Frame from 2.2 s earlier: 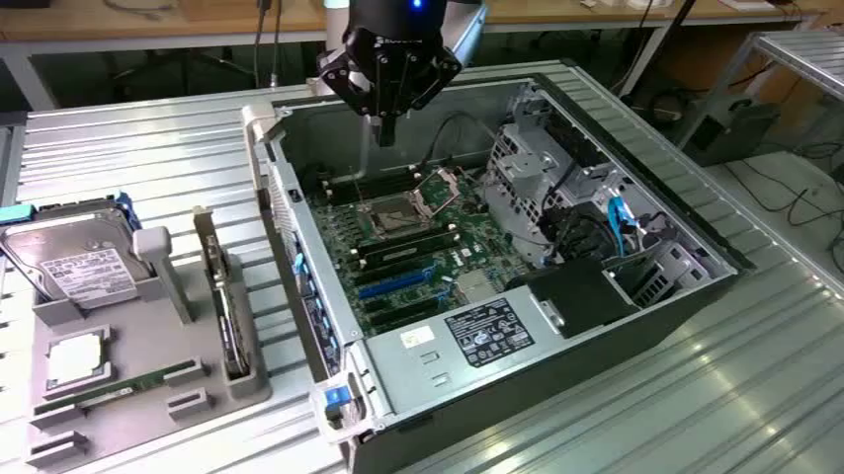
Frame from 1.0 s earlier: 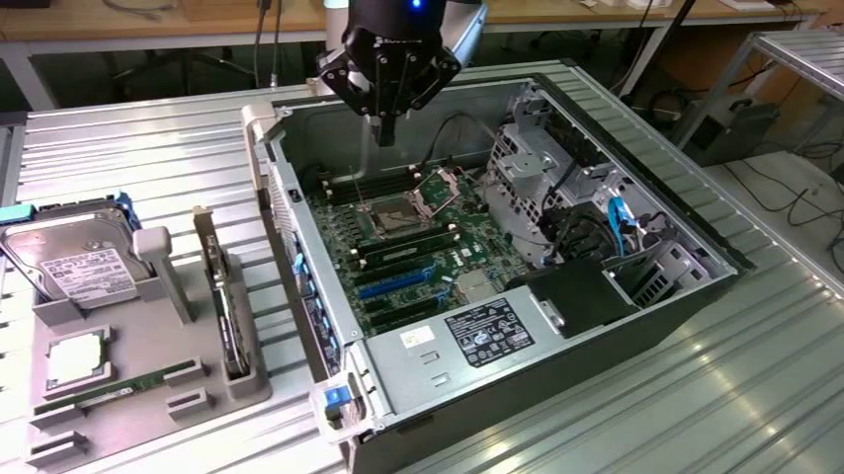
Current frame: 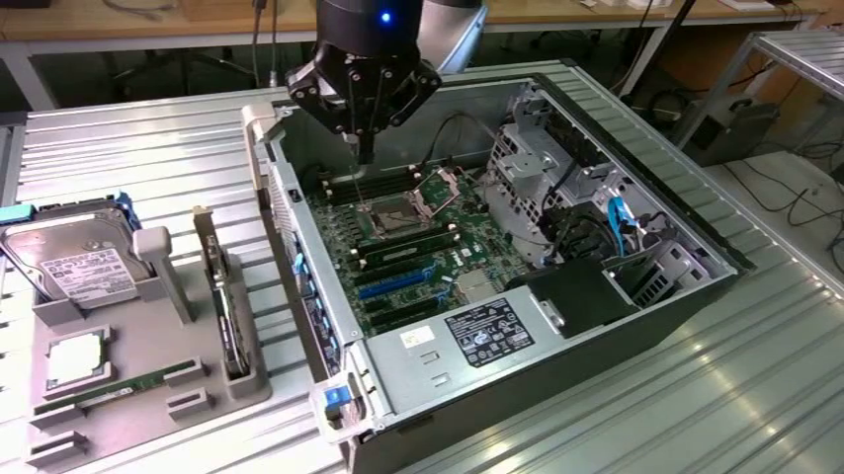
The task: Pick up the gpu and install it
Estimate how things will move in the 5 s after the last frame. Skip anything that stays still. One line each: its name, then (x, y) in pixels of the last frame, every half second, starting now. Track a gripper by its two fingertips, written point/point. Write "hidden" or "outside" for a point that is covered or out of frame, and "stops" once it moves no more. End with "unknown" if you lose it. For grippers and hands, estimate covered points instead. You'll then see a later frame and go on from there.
gripper: (363, 160)/(362, 160) (347, 168)/(346, 168) (331, 175)/(331, 175) (309, 187)/(309, 187) (280, 200)/(279, 200) (251, 213)/(250, 213) (225, 226)/(224, 226) (214, 243)/(213, 243) stops

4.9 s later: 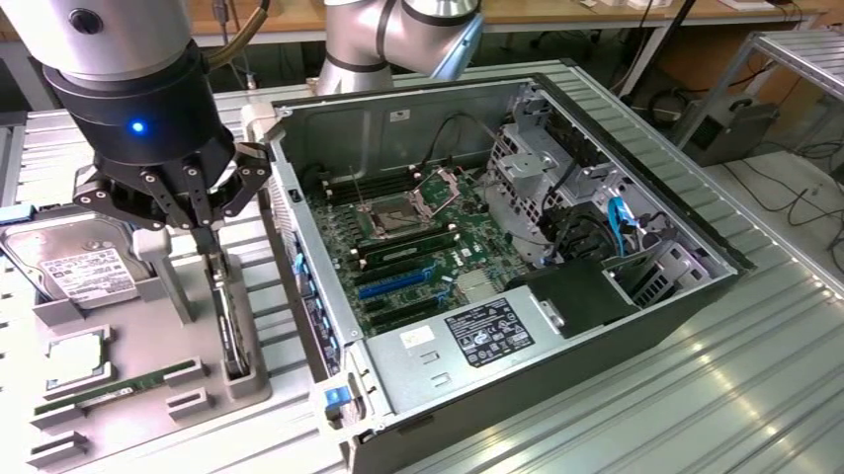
gripper: (212, 247)/(211, 247) (212, 247)/(211, 247) (228, 244)/(195, 250) (226, 248)/(193, 255) (224, 259)/(192, 265) (226, 265)/(195, 272) (229, 273)/(198, 280) (231, 280)/(201, 286) (232, 286)/(202, 293) (233, 292)/(204, 298) (235, 298)/(207, 305)

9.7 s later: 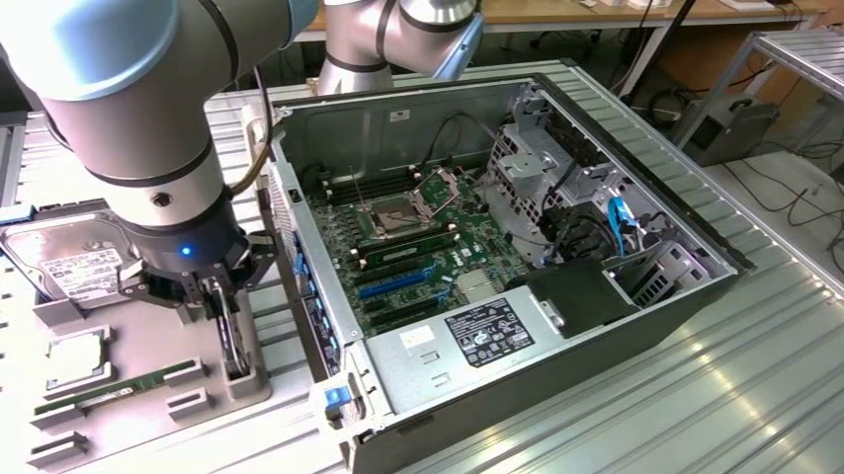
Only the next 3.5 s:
graphics card: (223, 299) (220, 292) (215, 280) (208, 265) (202, 249) (208, 228) (215, 208) (222, 187)
gripper: (232, 308)/(215, 313) (230, 301)/(213, 306) (225, 288)/(207, 293) (220, 273)/(201, 278) (214, 255)/(194, 260) (208, 235)/(187, 240) (211, 217)/(188, 222) (232, 195)/(209, 200)

